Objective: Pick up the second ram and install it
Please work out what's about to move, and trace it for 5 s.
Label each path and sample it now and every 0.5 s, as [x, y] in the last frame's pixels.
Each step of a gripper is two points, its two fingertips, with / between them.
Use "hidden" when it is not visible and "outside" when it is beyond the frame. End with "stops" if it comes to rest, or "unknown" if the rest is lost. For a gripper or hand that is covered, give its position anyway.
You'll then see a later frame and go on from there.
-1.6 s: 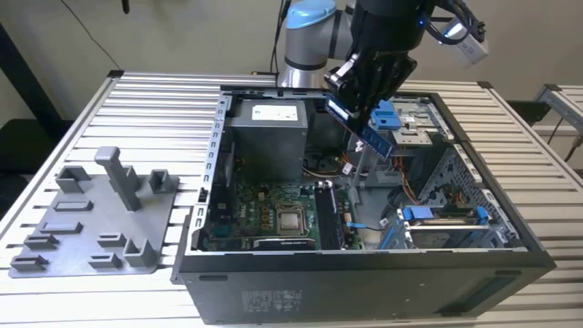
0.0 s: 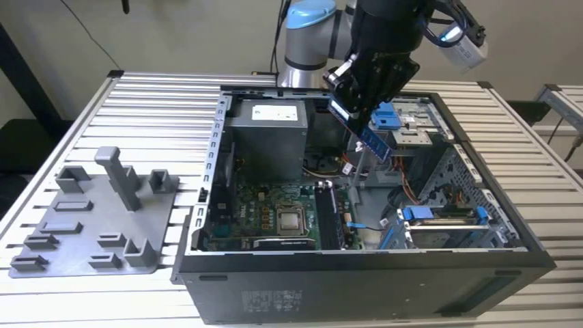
blue RAM stick: [360, 131] [359, 133] [359, 136] [359, 140] [359, 145] [359, 149] [359, 154] [359, 157] [357, 158] stops
gripper: [358, 127]/[355, 127] [358, 128]/[355, 129] [358, 133]/[355, 133] [358, 137]/[355, 138] [359, 141]/[356, 142] [359, 145]/[357, 146] [359, 148]/[356, 148] [359, 151]/[356, 151] [357, 152]/[354, 153] stops

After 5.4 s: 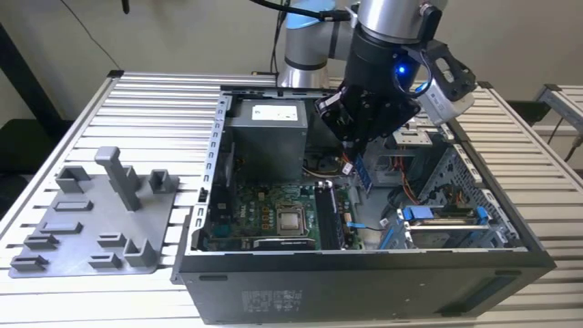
blue RAM stick: [354, 160] [354, 160] [354, 161] [352, 162] [350, 164] [348, 165] [346, 167] [343, 168] stops
gripper: [356, 155]/[353, 155] [356, 155]/[353, 155] [355, 155]/[352, 155] [354, 157]/[351, 157] [352, 160]/[349, 160] [347, 161]/[344, 161] [342, 163]/[339, 163] stops

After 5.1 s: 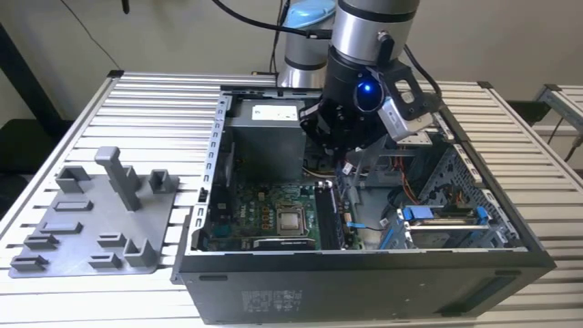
blue RAM stick: [339, 170] [337, 172] [335, 173] [332, 175] [330, 179] [329, 183] [328, 187] [328, 191] [327, 195] [326, 199] [326, 202]
gripper: [338, 163]/[335, 163] [336, 163]/[333, 163] [334, 164]/[331, 164] [333, 167]/[330, 167] [332, 170]/[329, 171] [330, 174]/[327, 174] [330, 178]/[327, 178] [329, 182]/[326, 182] [328, 186]/[326, 186] [328, 190]/[325, 190] [328, 196]/[325, 196]

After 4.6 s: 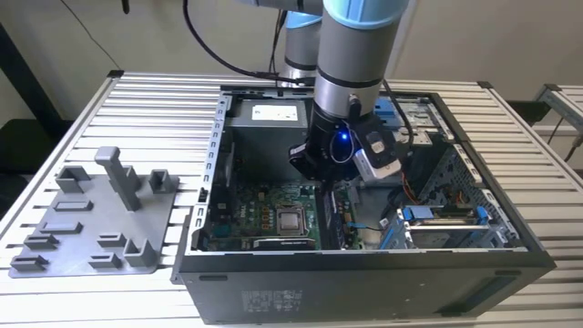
blue RAM stick: [326, 200] [326, 203] [325, 207] [325, 210] [325, 212] [324, 214] stops
gripper: [328, 191]/[325, 191] [328, 197]/[325, 197] [328, 200]/[325, 200] [328, 204]/[325, 204] [327, 207]/[324, 207] [327, 209]/[324, 209] stops

